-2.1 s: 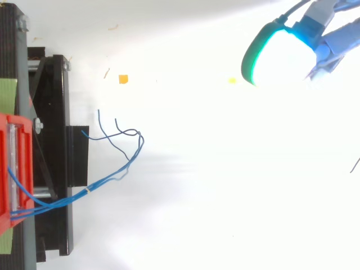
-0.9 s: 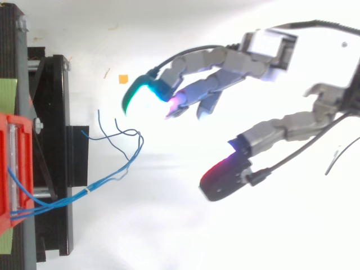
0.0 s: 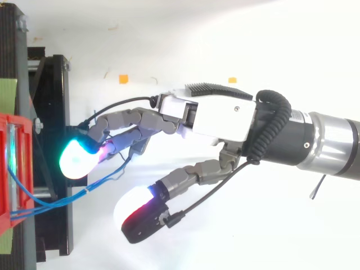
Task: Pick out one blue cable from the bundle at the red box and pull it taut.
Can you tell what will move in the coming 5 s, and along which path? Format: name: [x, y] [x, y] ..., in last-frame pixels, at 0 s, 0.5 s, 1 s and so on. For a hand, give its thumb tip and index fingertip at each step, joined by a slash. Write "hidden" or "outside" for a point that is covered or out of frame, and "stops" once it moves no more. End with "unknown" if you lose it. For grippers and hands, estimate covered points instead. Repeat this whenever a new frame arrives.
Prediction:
long blue cable: [100, 183] [96, 183] [101, 190] [107, 196] [112, 200] [114, 204] [116, 208] [120, 219] stops
wavy blue cable: [90, 188] [87, 190] [90, 195] [94, 201] [98, 207] [99, 211] [100, 215] [101, 226] stops
hooked blue cable: [106, 178] [102, 179] [107, 187] [112, 193] [117, 198] [118, 203] [120, 207] [122, 219] [122, 218] stops
robot hand: [119, 227]/[73, 177] [111, 228]/[73, 191] [110, 234]/[77, 201] [107, 235]/[83, 210] [103, 231]/[90, 216] [103, 231]/[93, 220] [103, 231]/[96, 224] [105, 242]/[96, 236] [114, 258]/[100, 236] [113, 256]/[101, 237] [113, 253]/[102, 236]

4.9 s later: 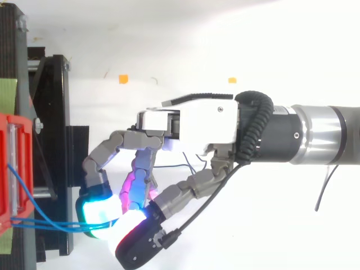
long blue cable: [120, 218] [118, 210] [118, 210] [118, 211] [118, 209] stops
wavy blue cable: [103, 227] [102, 218] [102, 223] [102, 221] [102, 219] [103, 214] stops
hooked blue cable: [122, 217] [121, 209] [121, 209] [120, 210] [120, 208] stops
robot hand: [113, 254]/[102, 238] [113, 249]/[100, 229] [115, 250]/[102, 231] [109, 248]/[96, 232] [111, 250]/[96, 232] [118, 256]/[95, 233] [111, 248]/[97, 232] [104, 241]/[98, 232] [101, 237]/[96, 231] [99, 232]/[94, 231] [97, 229]/[93, 231]

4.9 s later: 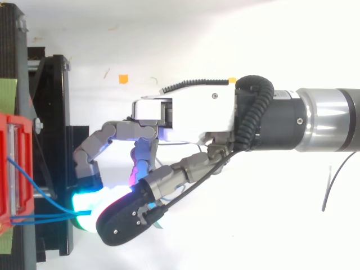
long blue cable: [118, 207] [118, 208] [118, 208] [116, 200] [114, 193] [115, 192] [115, 192] [114, 192] [113, 193] [115, 196] [116, 198]
wavy blue cable: [105, 213] [103, 217] [102, 222] [102, 222] [103, 223] [95, 230] [89, 231] [84, 225] [81, 221] stops
hooked blue cable: [121, 207] [121, 207] [121, 207] [118, 198] [116, 190] [117, 189] [117, 190] [116, 190] [116, 192] [117, 196] [119, 201]
robot hand: [97, 228]/[93, 231] [100, 235]/[96, 231] [104, 242]/[99, 232] [112, 240]/[103, 222] [119, 238]/[108, 212] [126, 236]/[106, 214] [121, 230]/[103, 215] [108, 221]/[98, 214] [99, 216]/[96, 212] [106, 223]/[98, 212] [114, 230]/[101, 211]

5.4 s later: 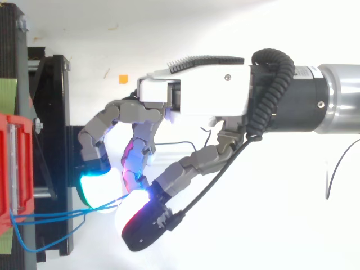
long blue cable: [118, 200] [117, 199] [117, 199] [117, 200] [117, 202] [117, 203] [117, 207] [118, 208] [120, 208] [123, 208] [123, 206]
hooked blue cable: [120, 205] [120, 204] [120, 204] [120, 206] [120, 208] [121, 210] [121, 215] [121, 218] [122, 219] stops
robot hand: [119, 236]/[103, 210] [117, 234]/[103, 210] [112, 230]/[103, 209] [111, 229]/[103, 210] [111, 230]/[103, 211] [113, 233]/[103, 212] [115, 236]/[100, 216] [117, 238]/[100, 218] [120, 240]/[101, 218] [122, 243]/[103, 219] [120, 241]/[105, 217]

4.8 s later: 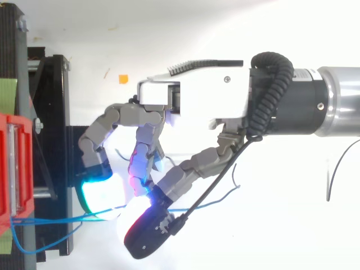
robot hand: [121, 243]/[105, 218] [117, 239]/[106, 217] [110, 231]/[107, 217] [108, 227]/[107, 217] [101, 219]/[107, 216] [98, 214]/[106, 215] [99, 218]/[106, 217] [103, 223]/[106, 218] [106, 226]/[106, 219] stops

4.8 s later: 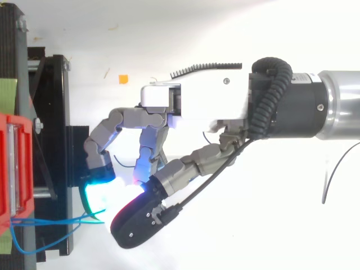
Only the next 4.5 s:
long blue cable: [123, 205] [123, 205] [124, 208] [128, 221] [130, 212] [135, 209] [142, 206] [143, 202] [145, 199] [145, 197]
wavy blue cable: [80, 224] [80, 224] [81, 223] [78, 219] [82, 216] [84, 214] [85, 213] stops
hooked blue cable: [124, 219] [124, 219] [123, 219] [119, 216] [115, 208] [114, 203] [110, 192] [110, 191] [110, 190] [109, 188]
robot hand: [110, 230]/[107, 221] [107, 226]/[107, 221] [110, 228]/[109, 225] [121, 236]/[119, 236] [133, 222]/[129, 228] [152, 215]/[148, 222] [182, 209]/[176, 213] [185, 204]/[177, 208] [187, 199]/[179, 203] [188, 197]/[179, 201]

